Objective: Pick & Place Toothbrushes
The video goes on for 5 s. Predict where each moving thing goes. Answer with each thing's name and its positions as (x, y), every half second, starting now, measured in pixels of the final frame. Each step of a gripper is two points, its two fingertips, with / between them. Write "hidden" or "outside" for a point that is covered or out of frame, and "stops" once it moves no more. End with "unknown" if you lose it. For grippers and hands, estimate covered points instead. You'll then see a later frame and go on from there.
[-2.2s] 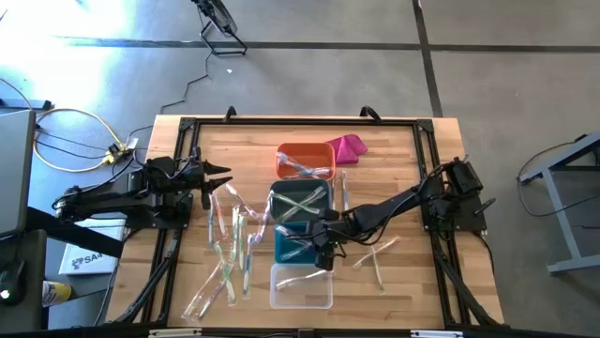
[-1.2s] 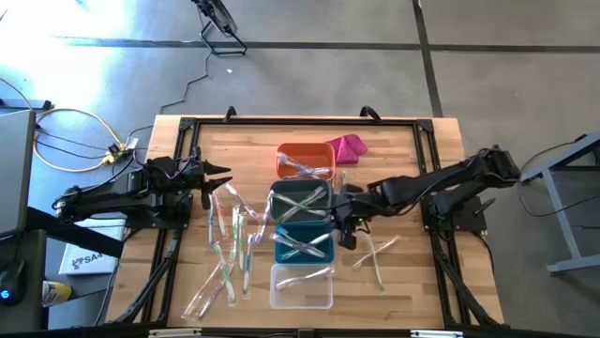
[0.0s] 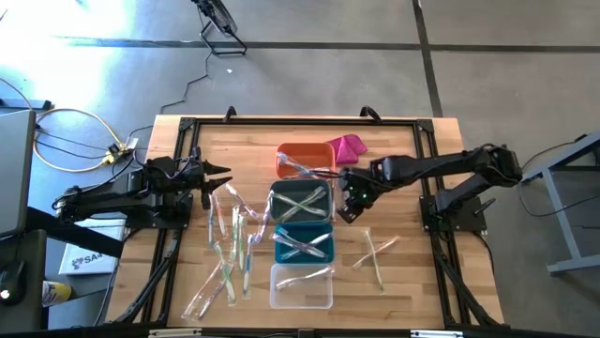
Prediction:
wrapped green toothbrush: (375, 261) (375, 261) (375, 261) (375, 261) (375, 261) (375, 261) (376, 259) (377, 257) (378, 254) (369, 245) (360, 233)
robot's right gripper: (349, 212)/(352, 210) (360, 214)/(363, 212) (362, 222)/(371, 218) (368, 231)/(377, 228) (365, 240)/(374, 237) (368, 243)/(376, 240) (370, 246)/(377, 242) (369, 246)/(375, 242) (372, 245)/(373, 244) (369, 248)/(369, 248) (353, 223)/(354, 222)

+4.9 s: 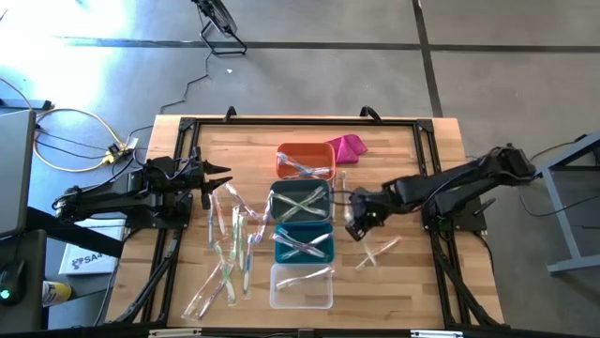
wrapped green toothbrush: (362, 237) (348, 212) (335, 188) (317, 182) (307, 189) (302, 197) stops
robot's right gripper: (355, 226)/(355, 226) (343, 197)/(343, 196) (329, 174)/(329, 174) (311, 167)/(311, 167) (298, 177)/(299, 177) (295, 189)/(295, 189) (294, 194)/(294, 193) (292, 196)/(293, 190) (293, 193)/(295, 185) (304, 184)/(305, 181) (309, 182)/(309, 182)

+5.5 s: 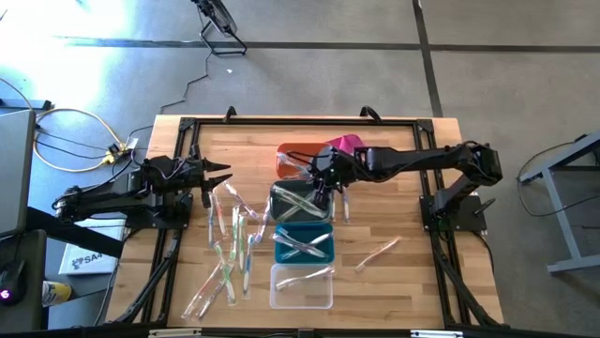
robot's right gripper: (309, 184)/(309, 184) (320, 188)/(320, 188) (345, 200)/(345, 200) (348, 218)/(348, 218) (354, 226)/(354, 226) (367, 227)/(367, 227) (373, 234)/(374, 234) (379, 248)/(379, 238) (383, 251)/(383, 239) (383, 249)/(383, 240) (385, 248)/(385, 247)

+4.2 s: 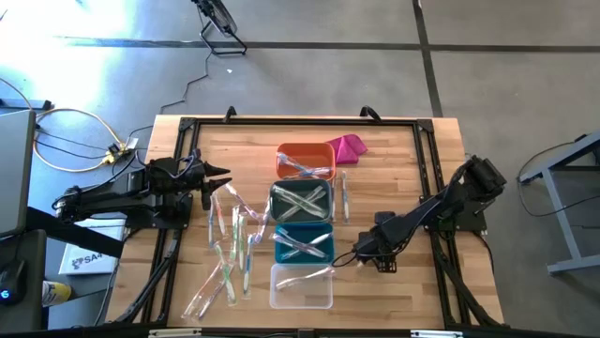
wrapped white toothbrush: (379, 253) (379, 252) (378, 248) (373, 235) (357, 228) (336, 226) (325, 233) (316, 242) (309, 253) (303, 264) (301, 272)
robot's right gripper: (384, 250)/(384, 239) (383, 247)/(383, 242) (387, 247)/(387, 246) (385, 240)/(386, 240) (365, 228)/(365, 228) (332, 226)/(332, 226) (319, 234)/(319, 234) (313, 243)/(313, 243) (306, 258)/(305, 257) (304, 271)/(304, 270) (302, 281)/(302, 281)

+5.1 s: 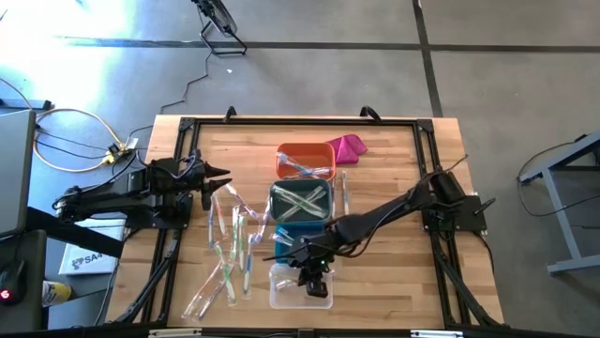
robot's right gripper: (301, 284)/(301, 283) (304, 286)/(304, 281) (304, 283)/(304, 276) (294, 264)/(294, 260) (283, 251)/(283, 251) (299, 232)/(298, 232) (322, 215)/(322, 215) (350, 202)/(350, 202) (360, 202)/(360, 202) (362, 194)/(362, 194) (362, 190)/(362, 190)

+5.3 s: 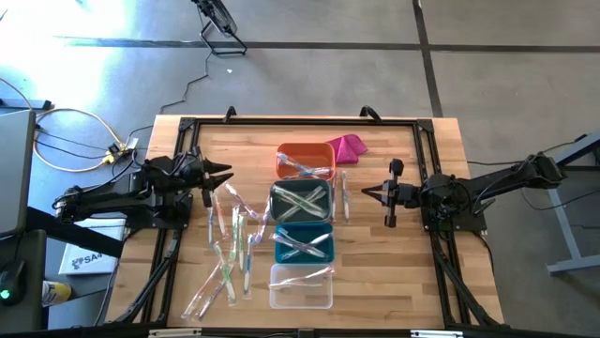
robot's right gripper: (362, 190)/(362, 190) (362, 190)/(362, 190) (362, 190)/(362, 190) (363, 187)/(363, 187) (357, 166)/(357, 166) (350, 170)/(350, 170) (353, 178)/(353, 178) (346, 197)/(346, 197) (343, 201)/(343, 201) (351, 199)/(351, 199) (355, 197)/(355, 197)

